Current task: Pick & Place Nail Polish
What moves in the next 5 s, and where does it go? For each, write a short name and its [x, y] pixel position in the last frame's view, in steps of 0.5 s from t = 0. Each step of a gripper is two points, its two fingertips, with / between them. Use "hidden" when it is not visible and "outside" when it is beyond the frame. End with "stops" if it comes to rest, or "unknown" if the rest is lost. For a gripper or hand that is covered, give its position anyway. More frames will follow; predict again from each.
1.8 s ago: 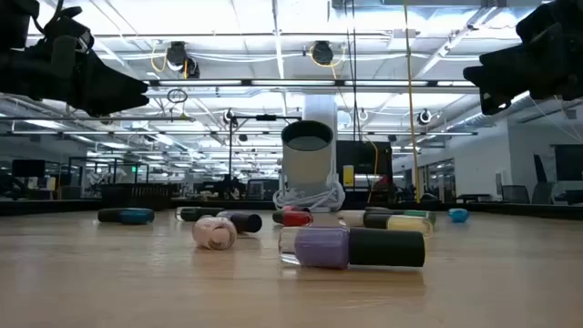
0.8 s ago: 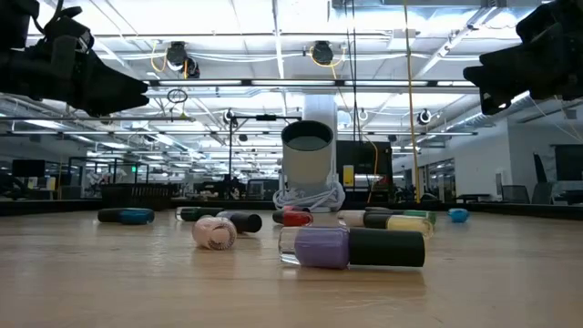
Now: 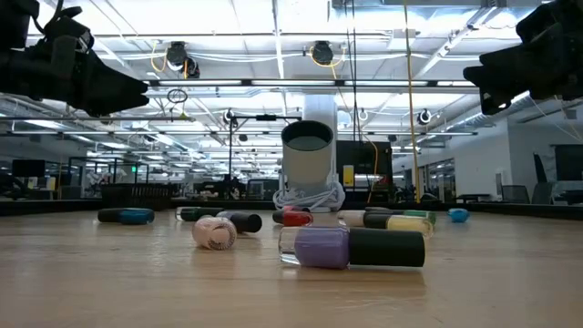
bright blue nail polish bottle: [458, 215] [458, 215] [458, 215] [458, 215] [458, 215] [452, 215] [443, 215] stops
robot's right gripper: [480, 90]/[467, 98] [477, 62]/[464, 76] [474, 56]/[462, 71] [453, 144]/[450, 155] [472, 194]/[458, 188] [466, 217]/[450, 203] [457, 219]/[441, 206] [475, 230]/[455, 223] [481, 232]/[463, 227] [481, 231]/[460, 225] [482, 237]/[468, 233]

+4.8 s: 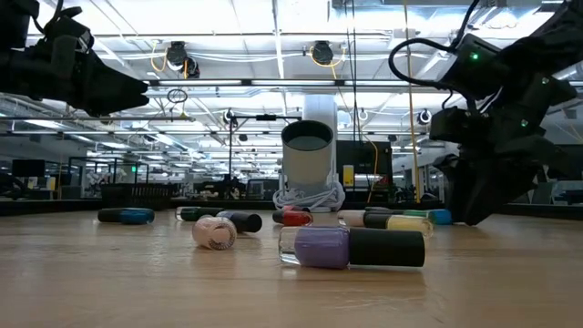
bright blue nail polish bottle: [446, 217] [445, 216] [445, 216] hidden hidden hidden hidden [400, 73] [375, 106] [340, 115] [330, 106]
robot's left gripper: [149, 99]/[147, 88] [149, 99]/[147, 88] [149, 99]/[147, 88] [150, 99]/[147, 88] [150, 99]/[147, 88] [150, 99]/[147, 88] [150, 99]/[147, 88] [151, 85]/[149, 65] [151, 86]/[148, 59] [175, 106]/[176, 71] [253, 85]/[260, 51]
robot's right gripper: [480, 235]/[463, 230] [477, 236]/[470, 233] [456, 216]/[453, 215] [396, 70]/[392, 76] outside outside outside [399, 93]/[396, 96] [379, 116]/[379, 115] [335, 127]/[335, 123] [318, 116]/[319, 112]

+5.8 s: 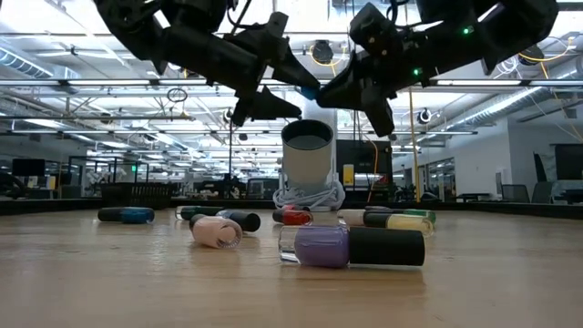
bright blue nail polish bottle: [312, 93] [311, 90] [311, 90] [311, 91] [298, 82] [226, 95] [160, 128] [135, 166] [128, 175] [128, 178] [128, 182]
robot's left gripper: [304, 111]/[320, 86] [311, 99]/[326, 70] [309, 102]/[325, 74] [314, 93]/[319, 85] [308, 82]/[310, 79] [223, 92]/[226, 93] [156, 126]/[160, 128] [135, 169]/[139, 170] [124, 171]/[132, 174] [119, 170]/[135, 175] [119, 169]/[136, 174]
robot's right gripper: [318, 101]/[319, 96] [316, 99]/[317, 95] [316, 98]/[317, 94] [316, 98]/[317, 94] [320, 102]/[325, 93] [330, 90]/[338, 85] [351, 86]/[358, 86] stops

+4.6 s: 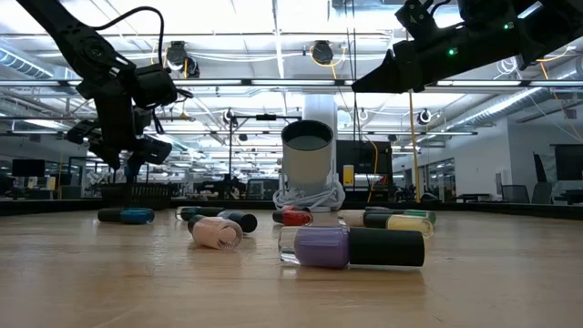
robot's left gripper: [119, 170]/[136, 174] [117, 169]/[137, 175] [112, 174]/[142, 180] [119, 178]/[146, 182] [132, 173]/[158, 175] [183, 134]/[201, 126] [204, 117]/[218, 105] stops
robot's right gripper: [352, 87]/[359, 87] [352, 88]/[359, 88] [352, 88]/[359, 88] [352, 89]/[359, 88] [353, 93]/[360, 93] [374, 152]/[383, 153] [383, 189]/[386, 195] [405, 202]/[405, 202] [406, 203]/[407, 203] [406, 224]/[408, 219] [405, 229]/[403, 222]

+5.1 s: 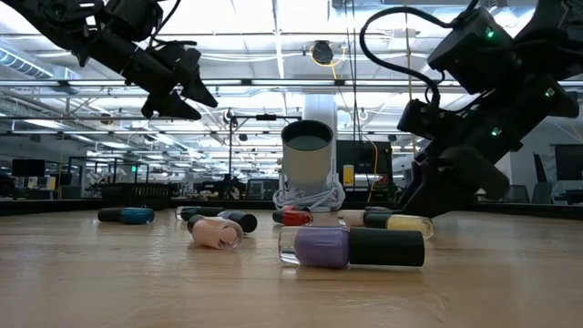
green nail polish bottle: [407, 218] [407, 218] [409, 218] [391, 180] [351, 89] [342, 32] hidden hidden hidden [336, 86] [335, 71]
robot's left gripper: [203, 117]/[217, 106] [203, 117]/[217, 106] [203, 117]/[217, 106] [203, 117]/[217, 106] [203, 117]/[217, 105] [203, 117]/[218, 105] [203, 117]/[218, 105] [203, 117]/[218, 105] [204, 115]/[219, 103] [220, 115]/[233, 99] [280, 79]/[280, 58]
robot's right gripper: [407, 229]/[403, 221] [417, 226]/[409, 219] [421, 228]/[416, 224] [395, 188]/[393, 188] [351, 85]/[348, 91] [345, 26]/[339, 36] outside outside outside [339, 80]/[338, 83] [325, 63]/[328, 67]

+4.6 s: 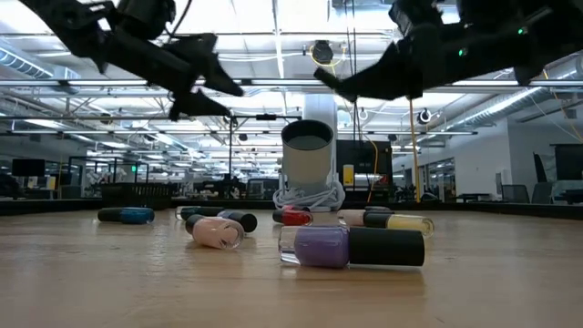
green nail polish bottle: [336, 86] [335, 67] [333, 49] [332, 30] [331, 32] [320, 36] [253, 70] [171, 127] [137, 162] hidden hidden
robot's left gripper: [234, 114]/[246, 96] [283, 67]/[281, 47] [327, 17]/outside [331, 25]/[333, 3] [332, 19]/[333, 10] [330, 26]/[331, 23] [261, 69]/[264, 68] [169, 133]/[173, 133] [137, 166]/[141, 166] [135, 174]/[150, 174] [135, 177]/[161, 176]
robot's right gripper: [335, 89]/[336, 90] [324, 47]/[325, 53] [326, 25]/[325, 33] [327, 22]/[325, 30] [327, 26]/[325, 34] [325, 41]/[325, 52] [325, 63]/[327, 79] [324, 71]/[328, 86] [324, 68]/[328, 84] [324, 69]/[328, 85] [330, 95]/[334, 110]

